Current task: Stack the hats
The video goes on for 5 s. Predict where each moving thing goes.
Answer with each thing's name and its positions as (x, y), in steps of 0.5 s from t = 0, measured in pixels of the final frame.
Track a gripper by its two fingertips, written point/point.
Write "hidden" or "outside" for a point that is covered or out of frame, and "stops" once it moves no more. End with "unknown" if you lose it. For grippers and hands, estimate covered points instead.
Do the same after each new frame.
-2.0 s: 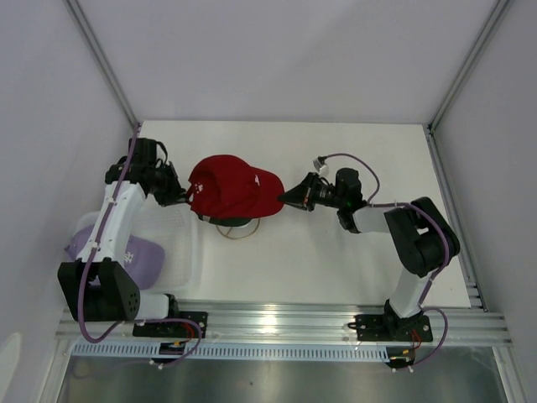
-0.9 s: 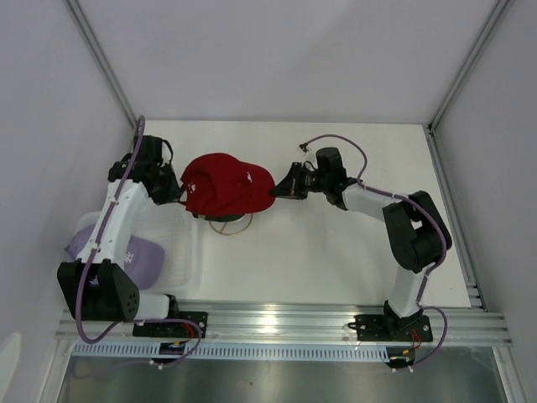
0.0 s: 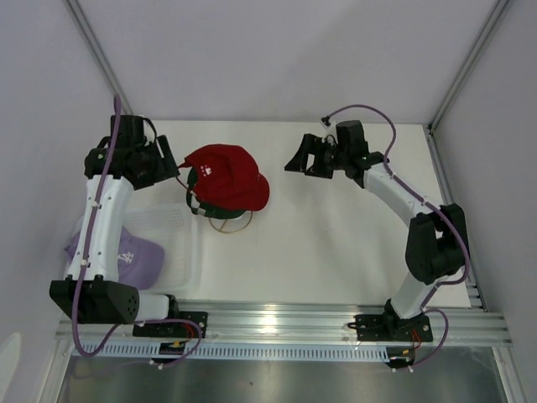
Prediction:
red cap: (228, 177) (229, 178) (227, 179) (221, 179) (220, 179) (219, 179) stops
robot's left gripper: (154, 182)/(177, 174) (167, 177)/(185, 170) (176, 178)/(177, 178) (178, 192)/(180, 192) (175, 190)/(177, 189) (175, 190)/(177, 189) (175, 190)/(177, 189) (175, 194)/(177, 193) stops
robot's right gripper: (287, 169)/(305, 173) (275, 168)/(292, 172) (270, 169)/(287, 174) (268, 180)/(278, 189) (260, 170)/(266, 178) (262, 182)/(271, 190) (260, 188)/(264, 191) (261, 202)/(261, 202) (265, 209)/(269, 211) (265, 186)/(269, 192) (261, 188)/(265, 195)

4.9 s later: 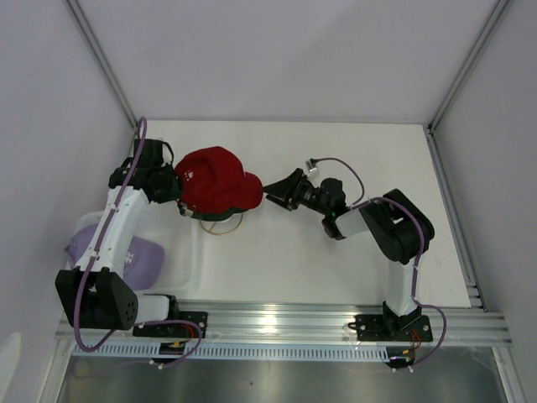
red cap: (216, 181) (215, 181) (213, 183) (212, 191) (214, 192) (241, 183) (252, 179) stops
dark green cap: (214, 193) (213, 193) (210, 193) (208, 196) (210, 196) (235, 188) (247, 185) stops
gold wire hat stand: (221, 212) (220, 212) (216, 213) (215, 215) (216, 215) (237, 207) (248, 204) (253, 205) stops
robot's left gripper: (177, 197)/(179, 196) (178, 197)/(179, 196) (175, 197)/(177, 196) (170, 201)/(171, 201) (173, 201)/(174, 201) (202, 188)/(202, 188) (214, 186)/(217, 186) (191, 184)/(216, 180) (154, 187)/(178, 172) (97, 260)/(114, 231) (90, 260)/(110, 238)
robot's right gripper: (262, 188)/(266, 195) (256, 191)/(260, 197) (254, 197)/(254, 197) (254, 208)/(254, 208) (255, 212)/(255, 212) (277, 212)/(277, 212) (300, 220)/(300, 220) (297, 199)/(309, 201) (285, 181)/(307, 180) (279, 177)/(301, 176) (275, 178)/(296, 178)

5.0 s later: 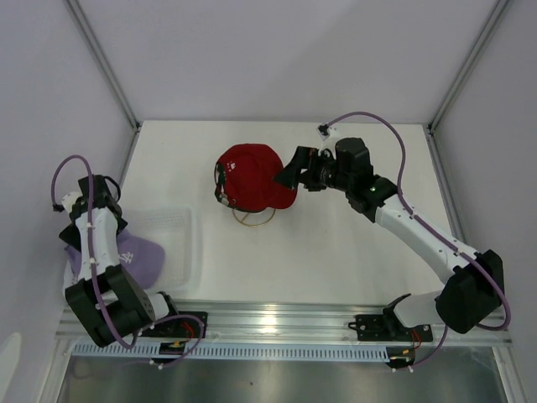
purple cap: (118, 258) (107, 242) (105, 199) (136, 162) (158, 151) (168, 153) (173, 151) (207, 141) (262, 159) (261, 170) (264, 170)
robot's left gripper: (90, 260)/(110, 238) (96, 249)/(96, 249) (87, 199)/(87, 199) (120, 164)/(120, 164) (141, 142)/(141, 142) (151, 138)/(151, 138) (155, 139)/(155, 139) (172, 131)/(172, 131) (231, 160)/(231, 160) (232, 166)/(233, 165) (144, 164)/(160, 149)
robot's right gripper: (275, 178)/(296, 178) (273, 174)/(293, 175) (270, 155)/(291, 154) (237, 158)/(256, 154) (225, 147)/(240, 143) (214, 151)/(226, 152) (206, 155)/(207, 158) (258, 127)/(258, 127) (307, 146)/(307, 146) (299, 158)/(299, 158) (305, 162)/(305, 162)

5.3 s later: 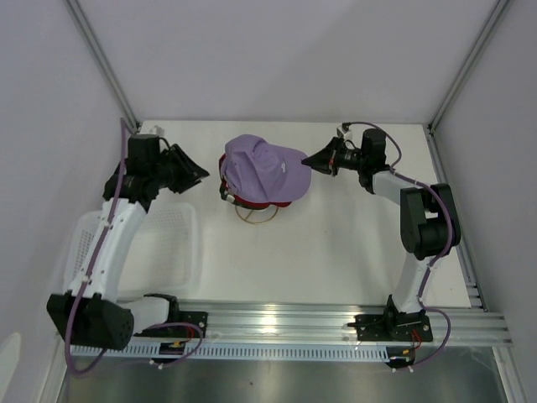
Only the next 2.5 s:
gold wire hat stand: (256, 202) (256, 202) (254, 202) (250, 201) (247, 202) (245, 203)
purple cap: (264, 170) (264, 170) (259, 172) (253, 173) (250, 172) (248, 170)
robot's left gripper: (200, 178)/(207, 173) (219, 174)/(225, 170) (215, 176)/(215, 176) (212, 181)/(212, 181) (207, 184)/(211, 182) (165, 172)/(196, 163)
robot's right gripper: (302, 164)/(302, 164) (302, 164)/(302, 164) (299, 166)/(299, 166) (290, 175)/(290, 175) (289, 173)/(290, 174) (307, 137)/(326, 142)

